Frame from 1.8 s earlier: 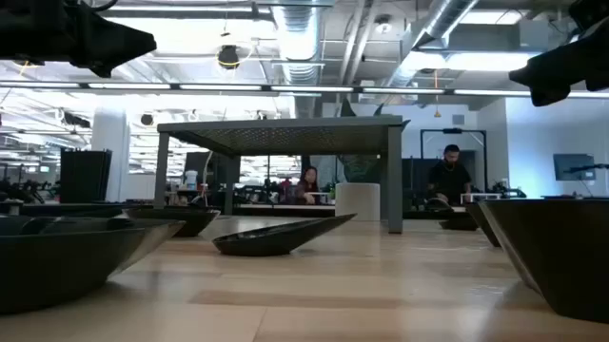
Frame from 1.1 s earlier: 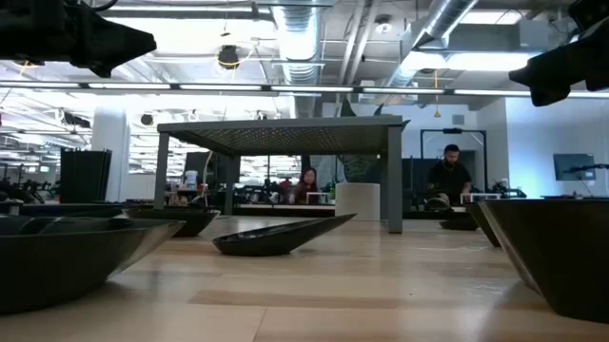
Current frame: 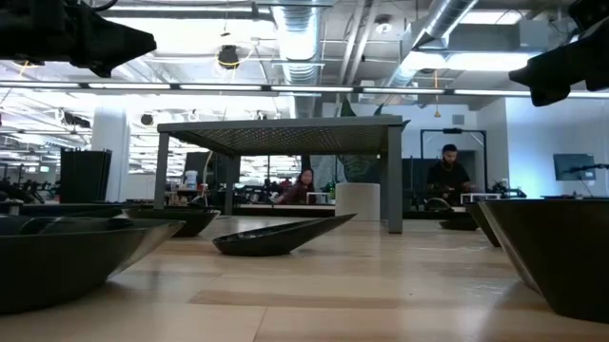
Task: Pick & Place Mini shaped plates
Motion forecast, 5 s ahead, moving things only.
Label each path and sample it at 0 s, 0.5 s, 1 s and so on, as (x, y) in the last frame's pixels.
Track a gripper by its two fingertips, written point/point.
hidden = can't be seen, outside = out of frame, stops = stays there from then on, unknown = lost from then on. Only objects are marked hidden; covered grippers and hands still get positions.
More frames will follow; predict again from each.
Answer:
robot's left gripper: (155, 45)/(152, 39) (155, 45)/(152, 39) (155, 45)/(152, 39) (155, 45)/(152, 39) (155, 45)/(152, 39) (154, 38)/(152, 32) (146, 6)/outside (162, 13)/(158, 2) (203, 6)/outside outside outside
robot's right gripper: (525, 68)/(509, 77) (525, 68)/(509, 77) (525, 68)/(509, 77) (525, 68)/(509, 77) (525, 68)/(509, 77) (525, 67)/(509, 76) (522, 18)/(506, 34) (507, 1)/(497, 16) outside/(455, 6) (472, 83)/(463, 102) (500, 168)/(508, 178)

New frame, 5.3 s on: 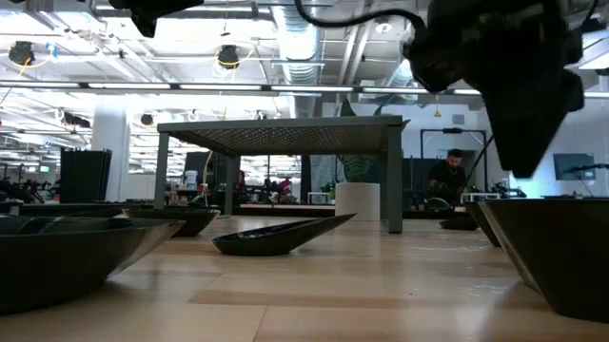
black square mini bowl: (521, 225) (471, 156) (420, 87) (382, 63) (371, 88) (367, 114) stops
black square mini bowl: (585, 258) (585, 258) (585, 258) (585, 258) (585, 258) (585, 258) (585, 258) (585, 258) (585, 258) (585, 258) (560, 250)
robot's left gripper: outside outside outside outside outside outside outside outside (205, 5)/outside (205, 6)/outside (203, 19)/(200, 8)
robot's right gripper: (520, 180)/(528, 186) (568, 258)/(569, 251) (484, 121)/(485, 122) (363, 59)/(363, 59) (370, 93)/(370, 93) (369, 94)/(370, 95) (361, 72)/(362, 76) outside/(412, 21) outside/(530, 78) outside outside

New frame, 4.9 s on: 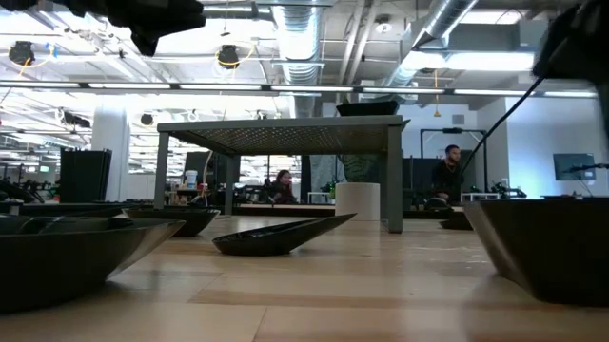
black square mini bowl: (561, 251) (557, 246) (470, 121) (361, 61) (347, 40) (375, 71) (377, 96) (375, 110) (375, 115) (369, 112) (369, 112)
robot's left gripper: (203, 19)/(200, 8) outside outside outside stops
robot's right gripper: outside outside (442, 26)/(442, 26) (340, 34)/(340, 34) (344, 42)/(344, 42) (384, 70)/(384, 70) (376, 93)/(376, 93) (377, 100)/(377, 100) (373, 120)/(372, 120) (364, 99)/(364, 100) (390, 18)/(389, 23)

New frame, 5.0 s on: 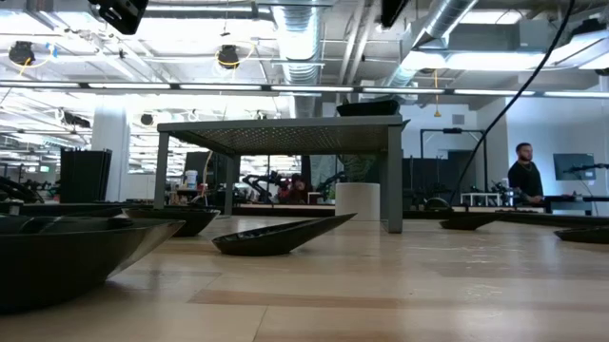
black square mini bowl: hidden hidden hidden hidden hidden (519, 78) (362, 50) (365, 71) (368, 92) (371, 109) (370, 110)
robot's right gripper: (390, 18)/(389, 23) outside outside outside outside outside (348, 39)/(348, 39) (359, 80)/(359, 80) (359, 80)/(359, 80) (352, 98)/(353, 98) (353, 104)/(354, 104)

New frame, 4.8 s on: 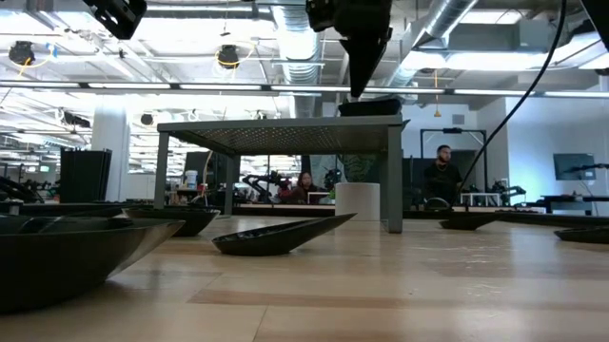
robot's right gripper: (354, 99)/(355, 98) (353, 117)/(354, 117) (351, 120)/(351, 121) (335, 50)/(336, 53) outside (430, 2)/(423, 12) outside outside outside/(311, 4) outside/(301, 7) outside/(301, 6)

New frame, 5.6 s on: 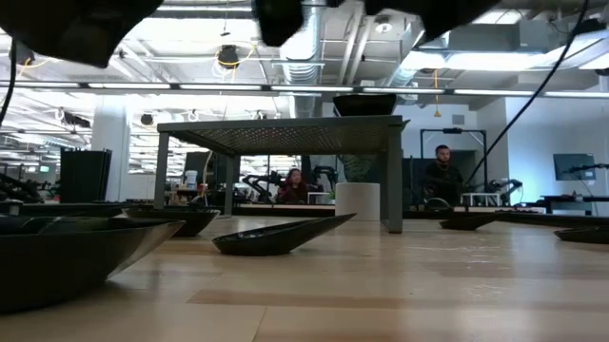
black square mini bowl: (76, 15) (92, 19) (109, 23) (142, 24) (242, 12) (339, 8) (371, 62) (364, 96) (362, 106) stops
robot's right gripper: outside outside outside outside outside outside (363, 68)/(363, 68) (362, 75)/(362, 75) (353, 51)/(355, 55) outside (389, 51)/(382, 65)

